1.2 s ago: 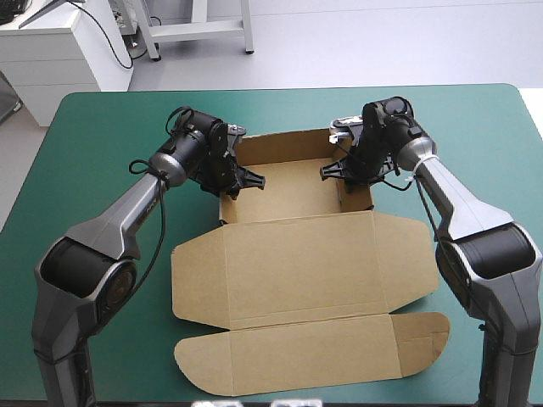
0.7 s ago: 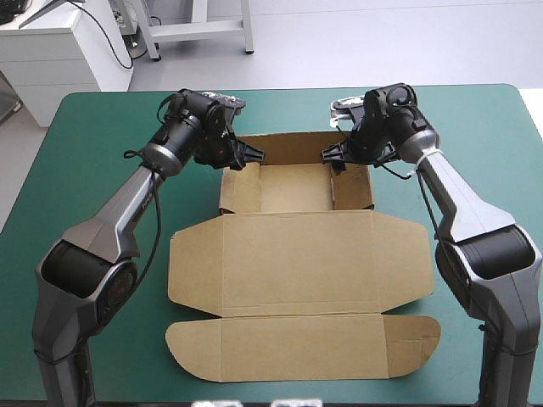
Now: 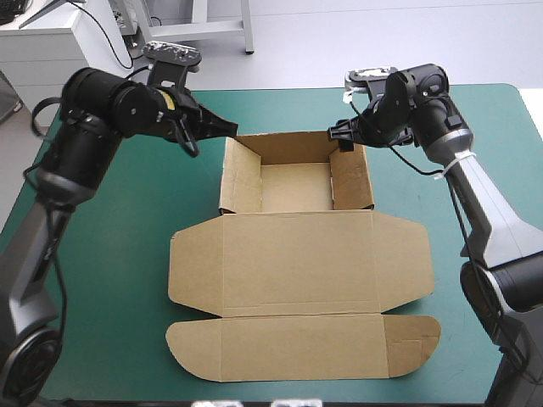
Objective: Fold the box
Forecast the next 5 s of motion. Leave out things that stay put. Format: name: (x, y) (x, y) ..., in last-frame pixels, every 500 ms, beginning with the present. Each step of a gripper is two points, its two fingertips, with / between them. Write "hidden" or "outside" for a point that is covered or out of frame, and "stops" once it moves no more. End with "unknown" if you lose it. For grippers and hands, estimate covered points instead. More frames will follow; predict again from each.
brown cardboard box: (301, 261) (301, 261) (307, 259) (370, 236) (448, 221) (463, 233) stops
left gripper: (221, 131)/(237, 130) (161, 217)/(183, 245) (141, 301)/(152, 347) (139, 322)/(146, 377) (137, 321)/(145, 376) (133, 318)/(143, 373) (132, 318)/(143, 372) (131, 318)/(141, 374) (129, 318)/(139, 379) (128, 317)/(136, 383) (128, 317)/(136, 383)
right gripper: (345, 151)/(377, 148) (344, 180)/(371, 177) (350, 181)/(367, 179) (432, 160)/(438, 160) (525, 147)/(532, 150) (537, 150)/(541, 155) outside (429, 193)/(451, 175) (428, 280)/(452, 237) (427, 345)/(452, 285) (426, 355)/(451, 294)

